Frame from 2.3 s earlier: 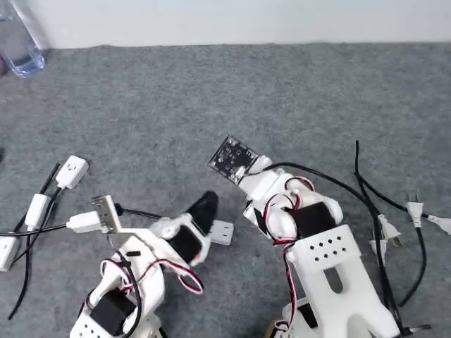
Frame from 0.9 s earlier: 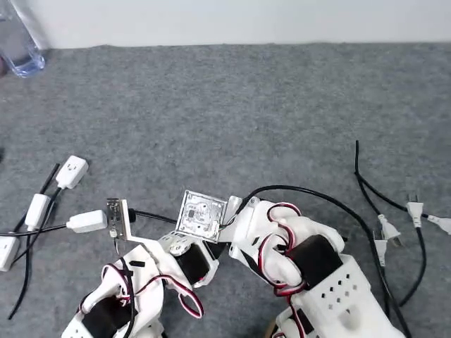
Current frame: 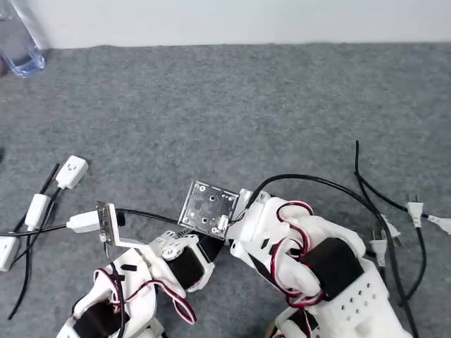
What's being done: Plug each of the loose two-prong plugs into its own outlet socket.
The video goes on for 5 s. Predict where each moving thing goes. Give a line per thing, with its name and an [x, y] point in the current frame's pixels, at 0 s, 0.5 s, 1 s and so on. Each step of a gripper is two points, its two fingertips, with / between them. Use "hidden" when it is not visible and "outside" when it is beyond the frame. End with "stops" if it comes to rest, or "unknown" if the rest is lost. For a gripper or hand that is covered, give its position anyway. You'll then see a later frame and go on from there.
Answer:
left gripper: [218, 213]/[224, 216] [216, 210]/[222, 213] [218, 212]/[225, 215] [202, 200]/[208, 203] [133, 195]/[139, 196] [95, 202]/[102, 202] [86, 216]/[92, 216] [78, 230]/[83, 230] stops
right gripper: [249, 212]/[246, 219] [248, 211]/[245, 218] [240, 205]/[234, 213] [260, 214]/[253, 225] [277, 250]/[274, 269] [277, 272]/[278, 296] [266, 283]/[271, 307] [256, 293]/[264, 319] [251, 298]/[261, 320] [247, 303]/[258, 322] [248, 307]/[255, 318]

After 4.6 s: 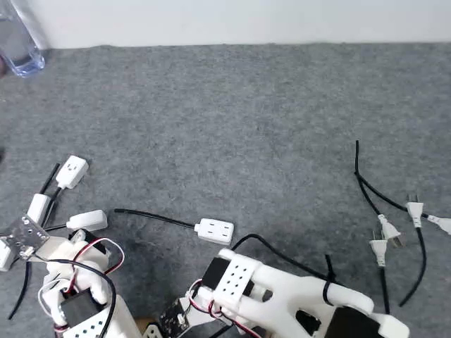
white two-prong plug with black cord: [245, 317] [244, 316] [242, 316] [226, 297] [225, 234] [279, 184] [292, 181] [285, 201] [285, 201] [285, 201] [281, 200]
right gripper: [247, 305]/[256, 321] [249, 308]/[254, 317] [249, 306]/[253, 313] [243, 286]/[246, 294] [259, 240]/[258, 248] [288, 203]/[282, 202] [297, 200]/[285, 199] [297, 213]/[278, 217] [291, 214]/[288, 226] [285, 214]/[298, 236] [278, 212]/[296, 237]

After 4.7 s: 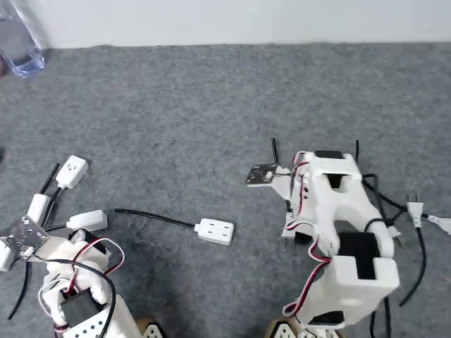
white two-prong plug with black cord: [285, 201] [279, 200] [273, 199] [268, 198] [270, 199] [271, 199] hidden hidden [280, 199] stops
right gripper: [283, 214]/[301, 239] [275, 210]/[293, 235] [268, 207]/[285, 232] [261, 204]/[278, 230] [260, 207]/[275, 232] [261, 210]/[274, 236] [265, 214]/[275, 237] [262, 215]/[273, 229] [260, 218]/[268, 225] stops

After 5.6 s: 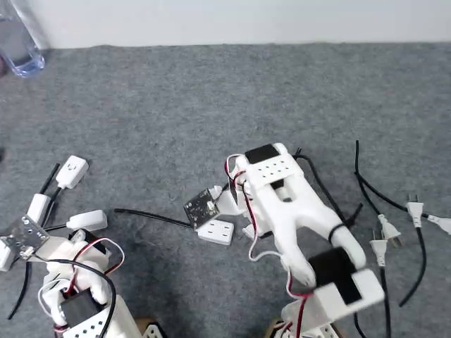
white two-prong plug with black cord: [266, 201] [268, 199] [268, 199] [268, 199] [271, 201] [278, 210] [282, 214] [282, 213] [280, 213] [279, 212] [275, 208]
white outlet socket with black cord: [197, 227] [197, 227] [197, 227] [197, 227] [197, 227] [191, 223] [187, 221] stops
right gripper: [253, 217]/[261, 225] [249, 219]/[263, 232] [249, 218]/[265, 231] [250, 218]/[264, 229] [251, 218]/[261, 227] [255, 216]/[259, 223] [258, 214]/[259, 222] [257, 215]/[259, 223] [255, 216]/[256, 223] [251, 213]/[253, 221] [247, 211]/[249, 219]

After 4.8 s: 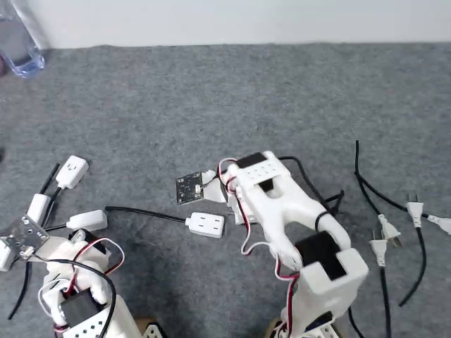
white two-prong plug with black cord: [277, 209] [273, 209] [274, 212] hidden [290, 219] [291, 218] [291, 216] hidden hidden hidden hidden
left gripper: [78, 230]/[83, 230] [83, 228]/[89, 227] [111, 210]/[117, 211] [152, 183]/[158, 185] [199, 186]/[205, 190] [213, 189]/[220, 192] stops
right gripper: [249, 211]/[251, 219] [246, 210]/[248, 218] [246, 208]/[245, 215] [238, 200]/[236, 208] [243, 203]/[240, 211] [242, 202]/[240, 210] [241, 201]/[238, 209] [241, 197]/[239, 205] [242, 192]/[240, 199] [242, 188]/[240, 196] [226, 188]/[225, 196]

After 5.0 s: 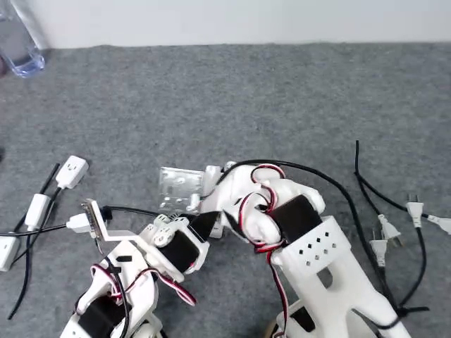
white two-prong plug with black cord: hidden [268, 187] [279, 185] [302, 197] [304, 203] [296, 212] [287, 217] [288, 216] hidden hidden hidden
left gripper: [211, 189]/[218, 192] [211, 191]/[218, 194] [212, 192]/[219, 196] [213, 193]/[220, 196] [212, 194]/[219, 197] [213, 191]/[220, 195] [209, 189]/[216, 193] [174, 189]/[181, 192] [120, 200]/[126, 201] [100, 221]/[106, 221] [100, 221]/[106, 221]
right gripper: [226, 188]/[225, 196] [224, 188]/[224, 196] [229, 188]/[229, 196] [240, 187]/[239, 195] [240, 187]/[239, 195] [240, 190]/[238, 198] [244, 194]/[241, 201] [245, 196]/[243, 204] [234, 201]/[233, 208] [224, 212]/[224, 220] [218, 220]/[218, 228]

